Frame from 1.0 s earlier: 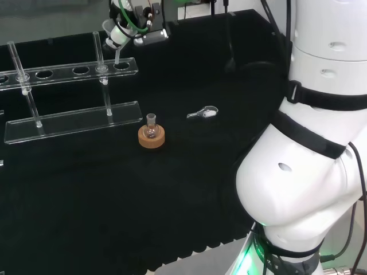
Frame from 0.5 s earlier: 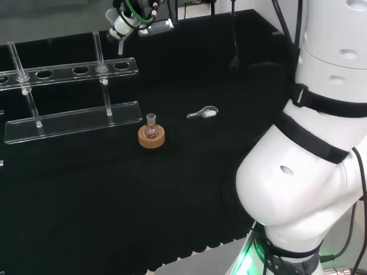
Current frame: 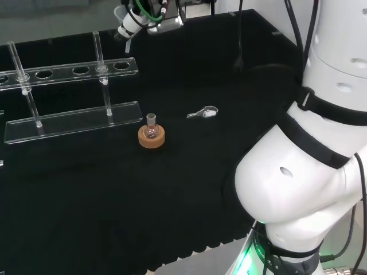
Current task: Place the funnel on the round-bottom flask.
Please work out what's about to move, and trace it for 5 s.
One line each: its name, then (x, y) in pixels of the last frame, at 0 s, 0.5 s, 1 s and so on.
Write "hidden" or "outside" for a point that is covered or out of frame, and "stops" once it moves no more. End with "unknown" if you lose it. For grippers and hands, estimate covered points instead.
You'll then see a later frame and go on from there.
translucent funnel: (128, 27) (144, 33) (152, 48) (151, 62) (150, 74) (151, 82) (152, 88) (152, 89) (154, 91) (155, 94) (156, 98)
robot's hand: (126, 25) (143, 31) (154, 48) (151, 61) (149, 72) (149, 80) (151, 86) (152, 86) (153, 86) (153, 91) (155, 94)

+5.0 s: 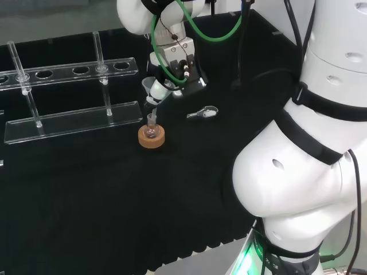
translucent funnel: (156, 98) (155, 103) (152, 111) (151, 111) (150, 111) (149, 112) (147, 113) (144, 116) (142, 119) stops
small glass round-bottom flask: (151, 127) (151, 127) (150, 128) (149, 130) (148, 132) (147, 133) (147, 134) stops
cork ring stand: (151, 136) (151, 136) (150, 137) (149, 139) (148, 141) (147, 143) (147, 143) stops
robot's hand: (155, 94) (153, 99) (150, 106) (148, 109) (146, 108) (144, 106) (142, 106) (140, 111) (136, 114) stops

